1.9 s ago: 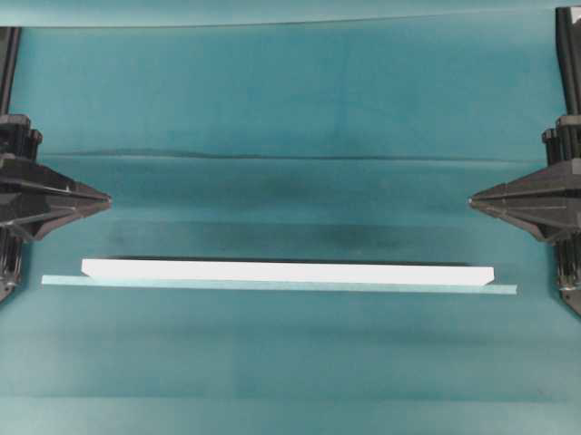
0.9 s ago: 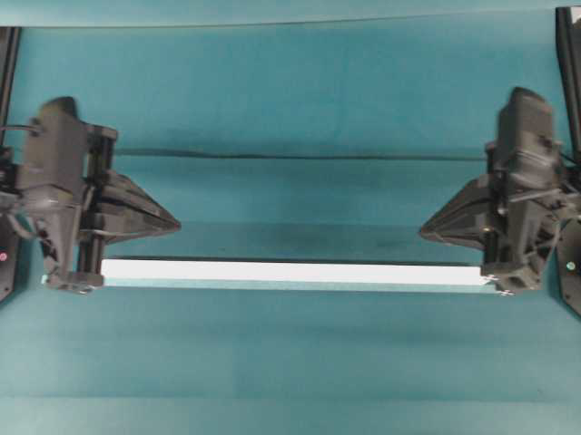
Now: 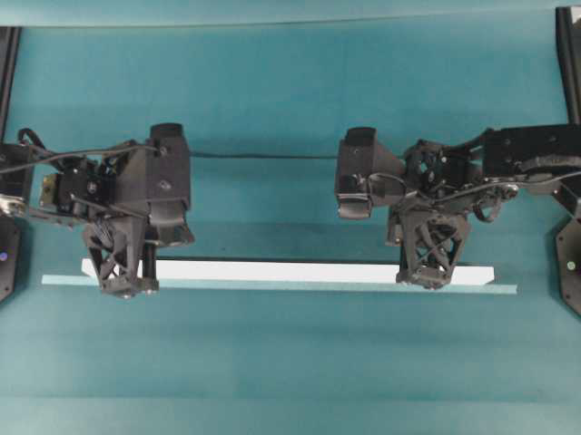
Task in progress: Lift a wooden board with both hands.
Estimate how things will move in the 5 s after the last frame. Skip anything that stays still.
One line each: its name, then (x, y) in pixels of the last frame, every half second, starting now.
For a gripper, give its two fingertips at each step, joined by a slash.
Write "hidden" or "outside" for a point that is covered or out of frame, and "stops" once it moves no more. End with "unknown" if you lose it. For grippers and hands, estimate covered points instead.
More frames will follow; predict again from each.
long white board: (288, 273) (288, 273) (288, 273) (288, 273) (288, 273) (288, 273) (288, 273) (288, 271) (288, 271) (288, 261) (290, 250)
left gripper: (193, 237)/(193, 241) (190, 233)/(190, 247) (196, 231)/(196, 265) (202, 229)/(203, 283) (201, 232)/(201, 289) (200, 235)/(200, 290) (201, 236)/(202, 290) (202, 258)/(202, 277) (201, 258)/(201, 277) (196, 248)/(196, 269) (191, 237)/(191, 259)
right gripper: (386, 238)/(386, 243) (384, 233)/(383, 251) (380, 229)/(378, 264) (376, 224)/(373, 276) (370, 230)/(367, 286) (368, 236)/(365, 291) (367, 238)/(364, 291) (367, 263)/(366, 282) (367, 263)/(366, 282) (373, 252)/(372, 272) (380, 238)/(380, 260)

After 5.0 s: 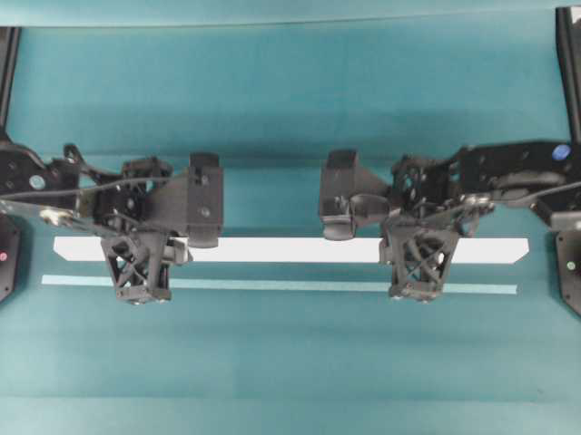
long white board: (290, 250) (287, 236) (296, 222) (296, 198) (293, 184) (293, 183) (294, 185) (298, 210) (291, 230) (296, 242) (294, 252)
left gripper: (192, 237)/(192, 260) (183, 222)/(183, 246) (179, 208)/(179, 235) (168, 182)/(168, 213) (157, 166)/(157, 198) (155, 163)/(155, 196) (159, 165)/(159, 198) (173, 195)/(173, 222) (185, 217)/(185, 240) (198, 230)/(198, 252) (202, 241)/(202, 261)
right gripper: (379, 238)/(379, 261) (384, 224)/(384, 248) (395, 207)/(395, 233) (412, 179)/(411, 211) (417, 166)/(415, 200) (417, 165)/(415, 199) (417, 169)/(416, 203) (398, 196)/(397, 224) (385, 220)/(384, 244) (382, 233)/(382, 254) (376, 244)/(375, 265)

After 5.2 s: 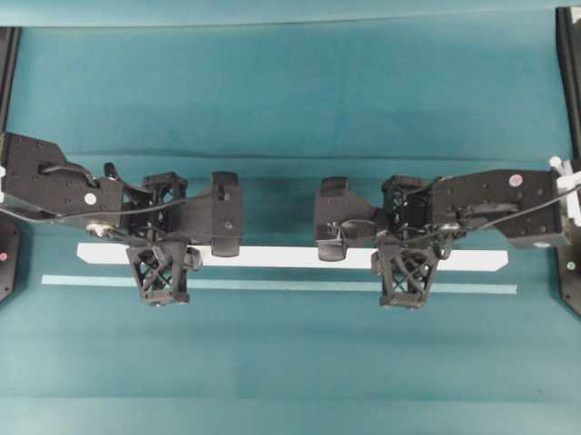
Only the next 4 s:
long white board: (292, 256) (287, 265) stops
left gripper: (202, 245)/(202, 265) (199, 251)/(199, 271) (203, 255)/(203, 275) (203, 255)/(203, 275) (202, 255)/(202, 276) (192, 243)/(190, 293) (193, 229)/(192, 290) (183, 216)/(180, 278) (171, 203)/(164, 264)
right gripper: (372, 249)/(371, 269) (365, 259)/(363, 279) (366, 261)/(365, 281) (367, 261)/(366, 281) (367, 261)/(366, 281) (368, 242)/(367, 292) (370, 223)/(366, 282) (385, 205)/(382, 266) (402, 187)/(402, 249)

